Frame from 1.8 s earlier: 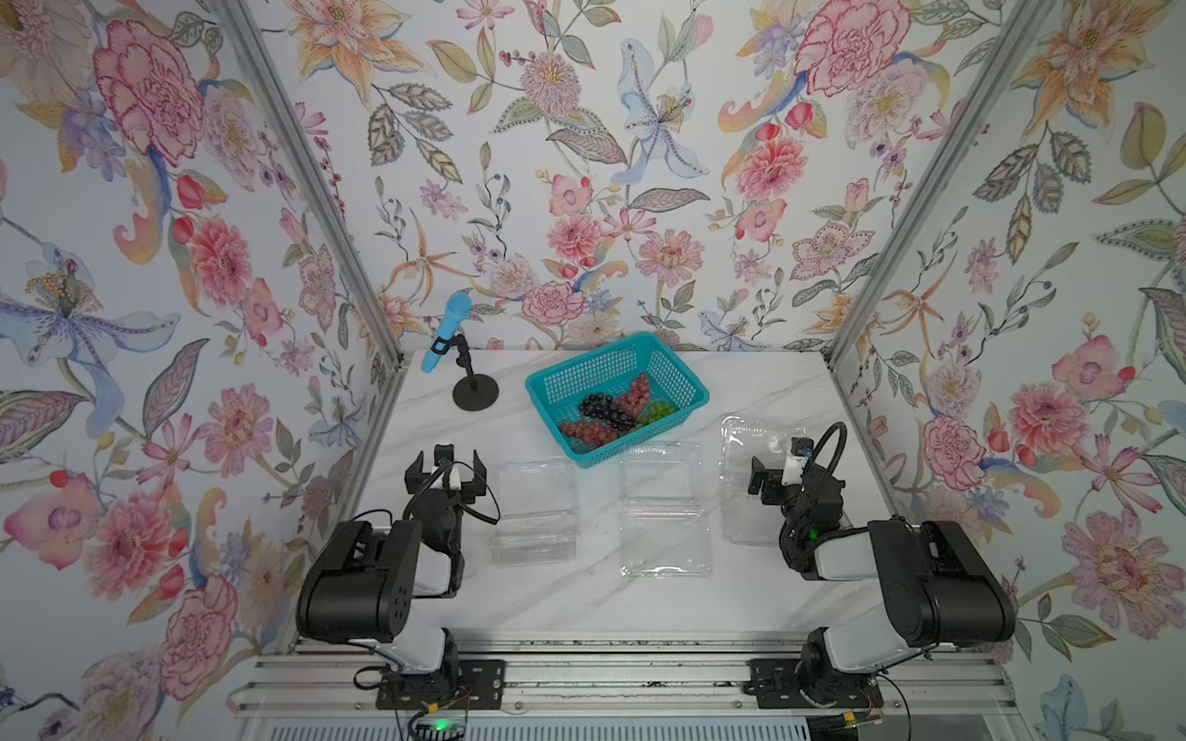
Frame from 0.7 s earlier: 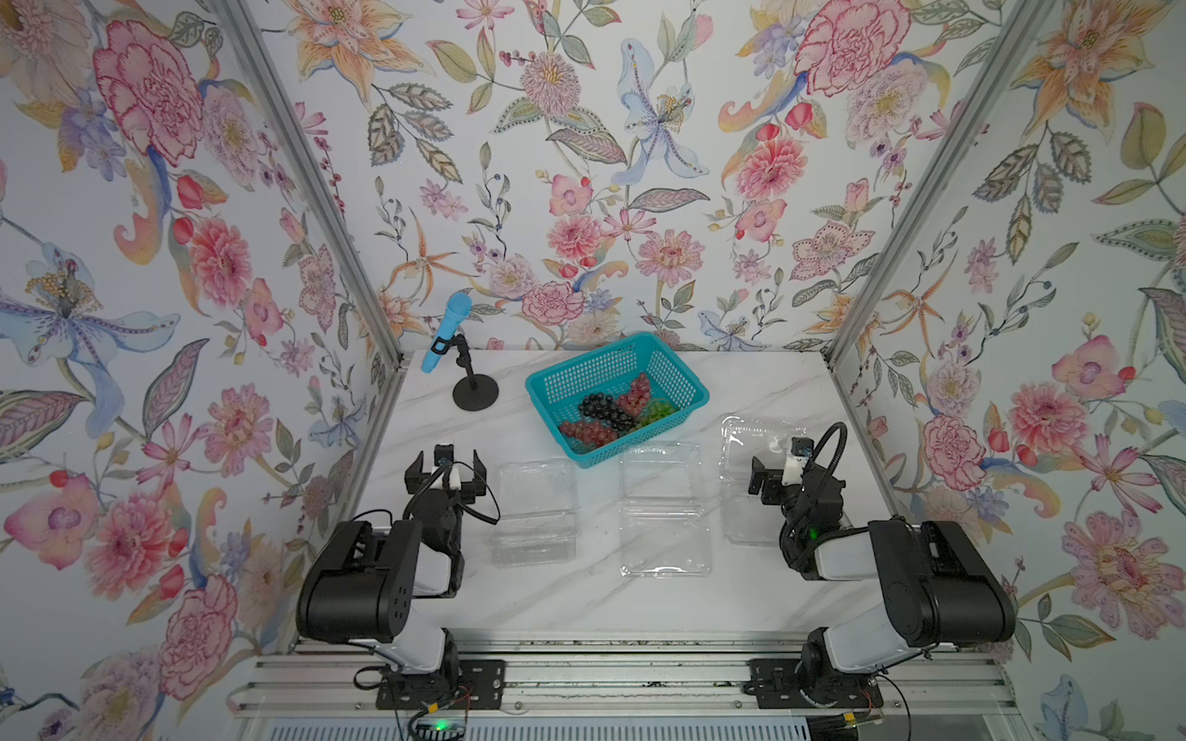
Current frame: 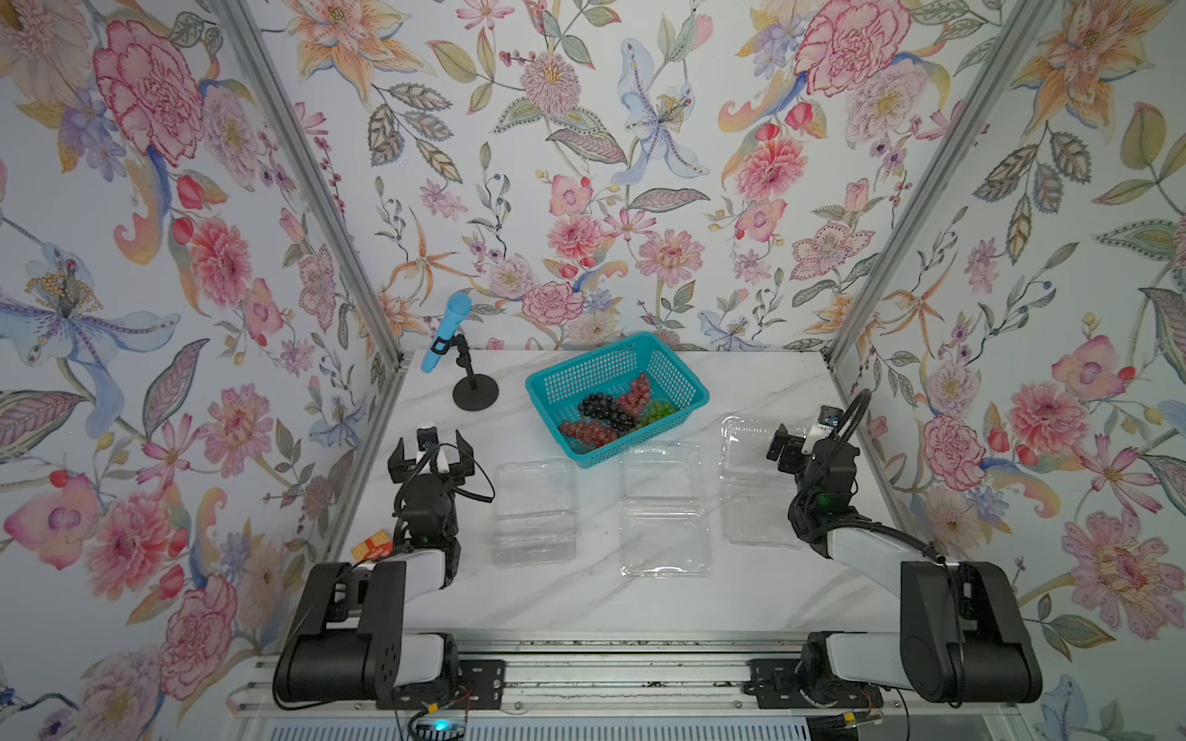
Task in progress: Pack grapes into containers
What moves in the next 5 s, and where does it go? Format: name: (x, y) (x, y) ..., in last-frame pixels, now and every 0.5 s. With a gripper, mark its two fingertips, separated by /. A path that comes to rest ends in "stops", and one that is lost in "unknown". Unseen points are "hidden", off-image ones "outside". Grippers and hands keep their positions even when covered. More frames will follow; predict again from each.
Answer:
robot's left gripper: (403, 440)/(455, 433) (461, 428)/(509, 435) (507, 398)/(556, 412) (539, 411)/(584, 429) (536, 415)/(582, 431) (538, 418)/(582, 433) (532, 427)/(577, 440) (540, 420)/(584, 431) (541, 418)/(584, 427) (524, 421)/(569, 426) (522, 416)/(565, 416)
robot's right gripper: (783, 427)/(833, 438) (783, 437)/(825, 459) (742, 436)/(789, 445) (679, 456)/(722, 451) (678, 480)/(718, 475) (679, 484)/(712, 480) (669, 472)/(698, 470) (653, 461)/(678, 459) (663, 443)/(704, 441) (648, 434)/(687, 430) (619, 430)/(657, 422)

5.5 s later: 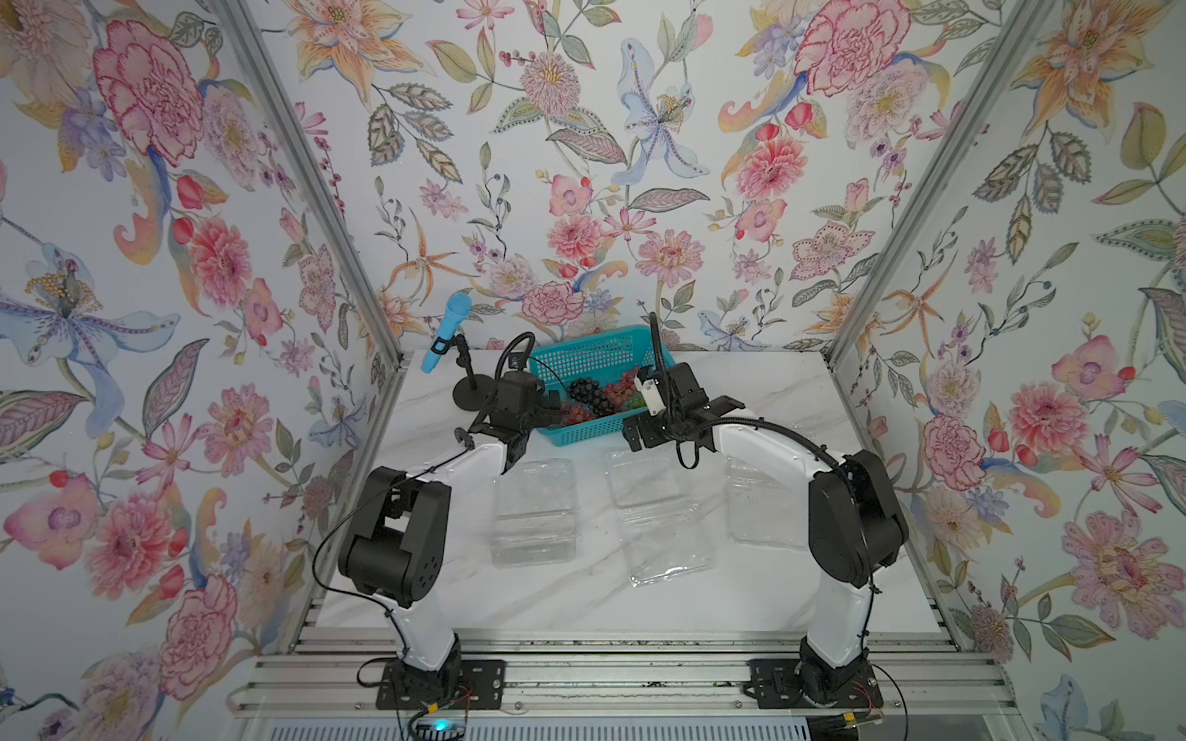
clear clamshell container: (534, 511) (534, 511) (534, 511) (534, 511) (534, 511) (534, 511) (534, 511) (534, 511) (529, 507) (517, 496) (507, 487)
robot's left gripper: (508, 397)/(552, 396) (507, 422)/(551, 421) (510, 421)/(554, 422) (516, 422)/(560, 424) (514, 420)/(559, 423) (513, 421)/(559, 425) (513, 421)/(559, 425) (507, 422)/(553, 425) (487, 433)/(535, 431) (466, 455)/(513, 447) (448, 462)/(495, 450)
robot's right gripper: (624, 434)/(662, 420) (623, 472)/(652, 438) (631, 466)/(643, 446) (643, 467)/(665, 440) (634, 471)/(654, 436) (636, 474)/(647, 456) (668, 461)/(680, 455) (621, 459)/(660, 440) (560, 524)/(592, 496) (533, 515)/(566, 494) (505, 480)/(540, 464)

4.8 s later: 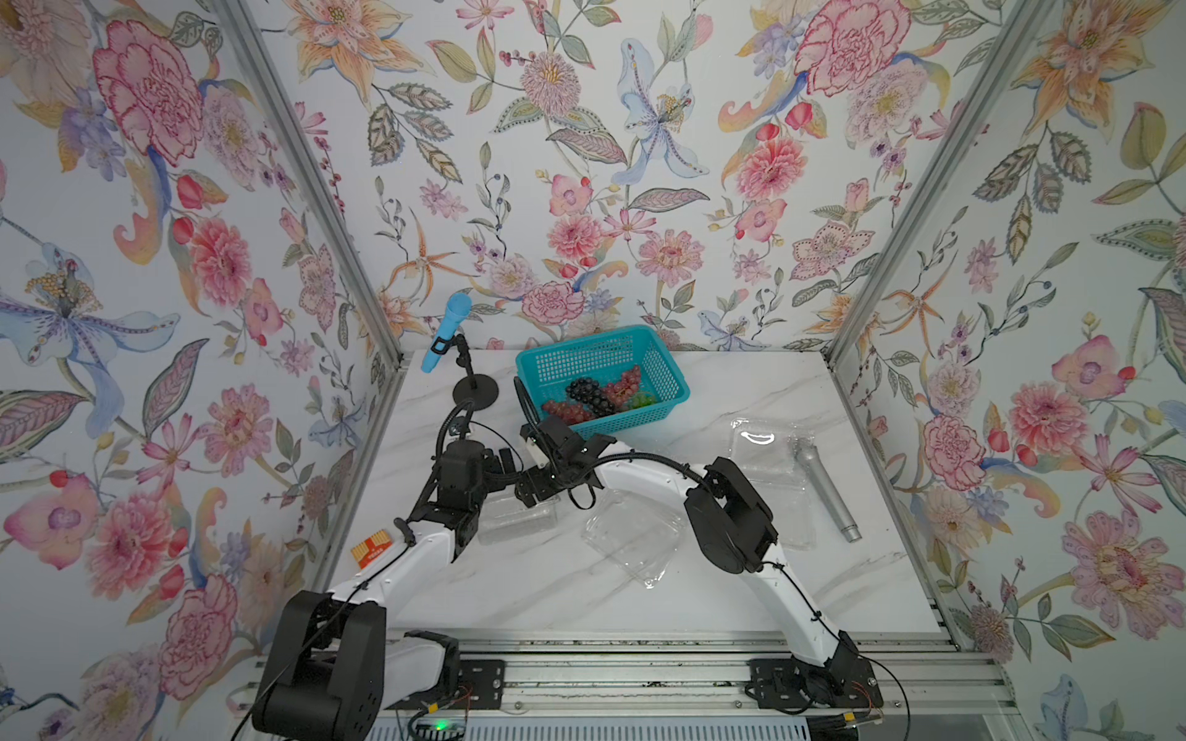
clear clamshell container: (510, 489) (504, 485) (502, 482) (500, 479) (494, 476) (486, 471) (476, 467) stops
clear clamshell container: (649, 515) (649, 515) (649, 515) (649, 515) (649, 515) (649, 515) (649, 515) (649, 515) (626, 513) stops
robot's left gripper: (459, 462)/(505, 452) (451, 461)/(497, 449) (481, 471)/(522, 462) (492, 486)/(531, 478) (487, 495)/(527, 485) (460, 469)/(500, 453) (443, 449)/(483, 432) (471, 446)/(514, 439) (489, 443)/(534, 444) (500, 444)/(545, 449) (496, 446)/(542, 450)
robot's right gripper: (516, 493)/(550, 476) (509, 471)/(546, 453) (561, 441)/(600, 425) (590, 458)/(629, 444) (590, 457)/(628, 443) (607, 447)/(646, 437) (660, 449)/(702, 443) (668, 470)/(703, 460) (657, 481)/(676, 476) (653, 474)/(686, 476) (626, 483)/(655, 450)

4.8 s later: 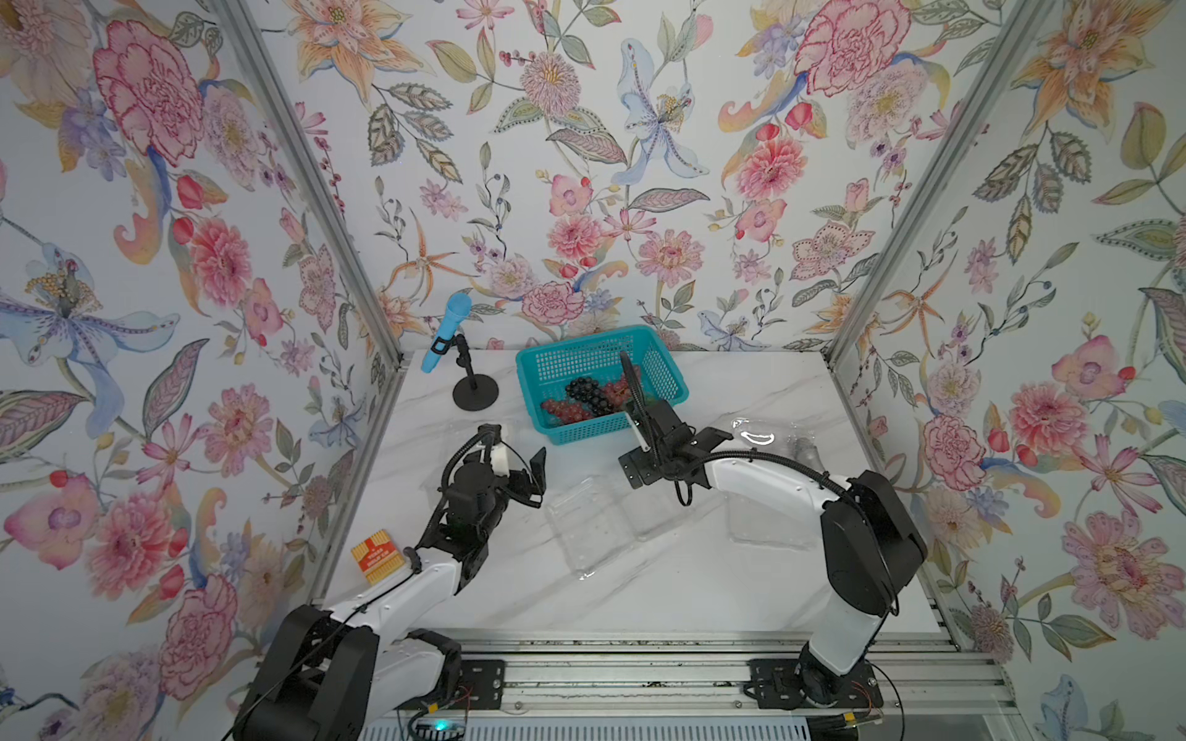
robot's left gripper: (499, 447)/(545, 451) (495, 443)/(542, 448) (496, 446)/(543, 450) (499, 439)/(546, 443) (500, 437)/(546, 441) (498, 437)/(545, 442) (498, 437)/(545, 442) (499, 430)/(546, 434) (505, 424)/(552, 427) (516, 413)/(561, 413) (524, 407)/(568, 407)
robot's right gripper: (629, 467)/(668, 445) (630, 482)/(651, 445) (632, 472)/(644, 445) (666, 474)/(682, 456) (635, 468)/(654, 438) (627, 479)/(639, 451) (648, 472)/(658, 458) (661, 471)/(673, 462) (643, 446)/(680, 427) (630, 392)/(668, 379) (648, 389)/(687, 382)

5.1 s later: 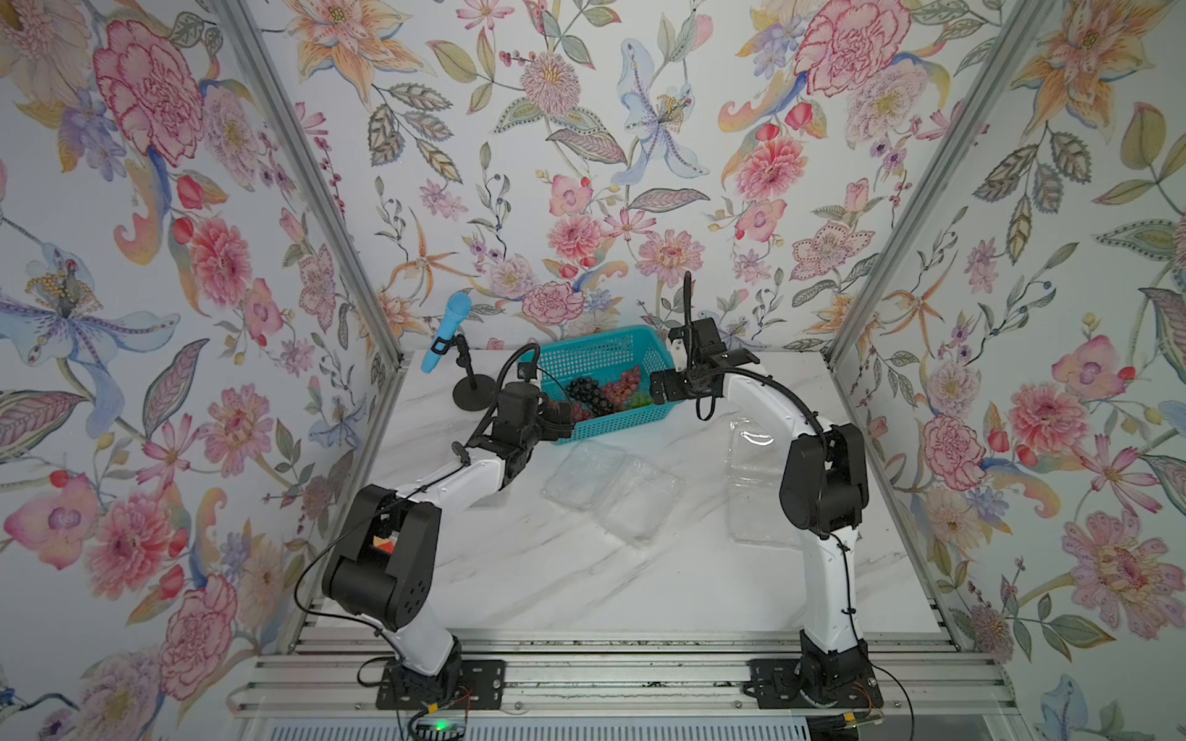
robot's right gripper: (652, 392)/(690, 386) (667, 398)/(707, 394) (688, 408)/(730, 403) (608, 381)/(646, 367) (593, 395)/(626, 383) (590, 397)/(613, 390) (584, 397)/(608, 392) (591, 403)/(607, 401) (614, 384)/(625, 384) (598, 389)/(620, 385) (594, 419)/(622, 407)

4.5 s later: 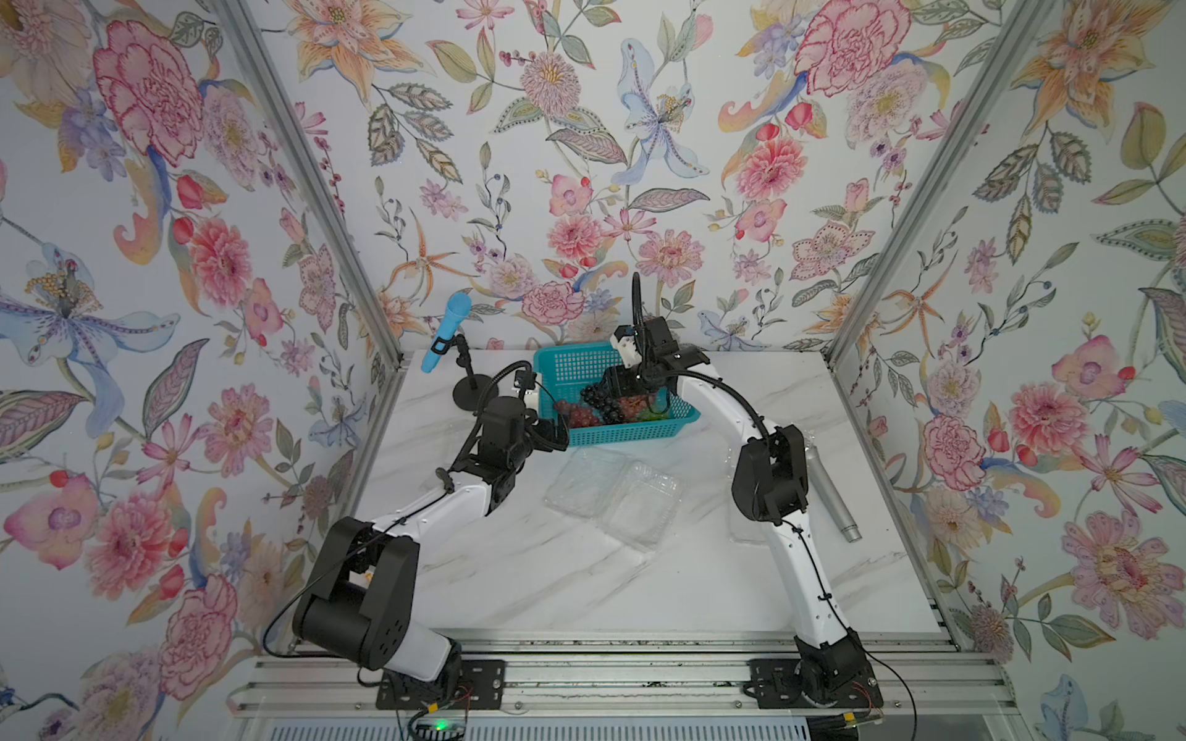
robot's right gripper: (598, 389)/(620, 385) (594, 419)/(622, 407) (603, 405)/(616, 404) (609, 389)/(622, 388) (593, 402)/(620, 397) (584, 402)/(605, 397) (599, 399)/(606, 399) (614, 370)/(623, 370) (596, 399)/(621, 397) (586, 401)/(607, 398) (598, 397)/(604, 397)

